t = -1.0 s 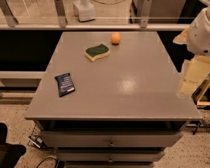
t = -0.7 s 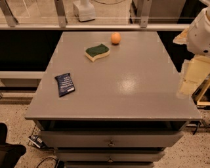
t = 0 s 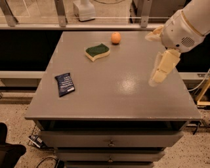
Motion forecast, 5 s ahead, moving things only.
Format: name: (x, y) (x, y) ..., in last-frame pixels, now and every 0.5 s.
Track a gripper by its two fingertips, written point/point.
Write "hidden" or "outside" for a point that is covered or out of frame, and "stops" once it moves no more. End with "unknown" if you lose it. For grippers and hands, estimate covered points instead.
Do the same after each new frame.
cream two-finger gripper: (151, 84)/(146, 37) (127, 82)/(121, 38) (111, 87)/(105, 43) (103, 87)/(97, 45) (99, 84)/(92, 45) (93, 79)/(84, 44) (88, 80)/(80, 47) (84, 84)/(78, 51) (82, 92)/(75, 59) (77, 92)/(72, 60) (76, 92)/(70, 60)

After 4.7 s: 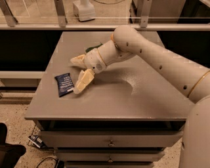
blue snack bar packet: (65, 85) (65, 85) (65, 85) (65, 85) (65, 85) (65, 85) (64, 84) (63, 83) (63, 82) (61, 79) (58, 70)
cream two-finger gripper: (76, 92)/(71, 60) (76, 92)/(70, 60) (76, 92)/(69, 60) (73, 94)/(67, 62) (70, 96)/(64, 63) (68, 95)/(62, 66) (64, 92)/(59, 71) (62, 90)/(59, 72) (61, 87)/(58, 72) (59, 81)/(57, 68) (55, 68)/(52, 59)

